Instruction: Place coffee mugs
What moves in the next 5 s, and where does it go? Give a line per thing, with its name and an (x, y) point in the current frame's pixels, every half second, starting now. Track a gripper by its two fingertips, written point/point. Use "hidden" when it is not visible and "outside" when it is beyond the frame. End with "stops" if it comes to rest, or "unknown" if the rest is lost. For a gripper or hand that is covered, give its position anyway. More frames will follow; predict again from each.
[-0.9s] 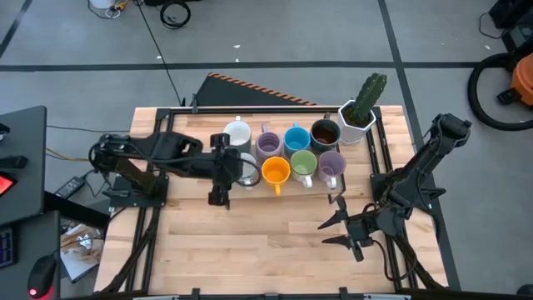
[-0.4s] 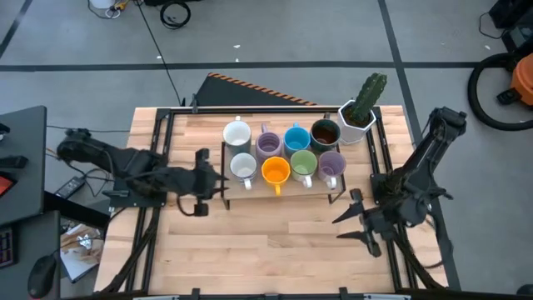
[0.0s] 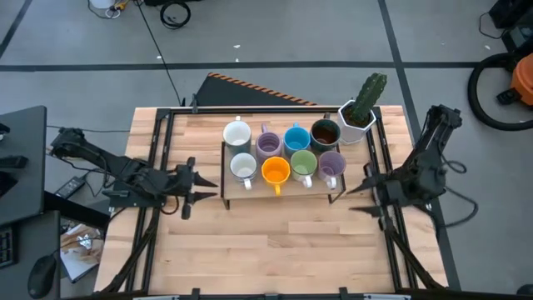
robot's left gripper: (218, 186)/(218, 194) (213, 176)/(213, 183) (212, 171)/(212, 178) (212, 171)/(212, 178) (212, 172)/(212, 178) (213, 179)/(212, 185) stops
robot's right gripper: (347, 210)/(344, 196) (364, 170)/(362, 161) (360, 165)/(359, 158) (354, 175)/(352, 169) (346, 191)/(344, 184) (349, 205)/(345, 198) stops

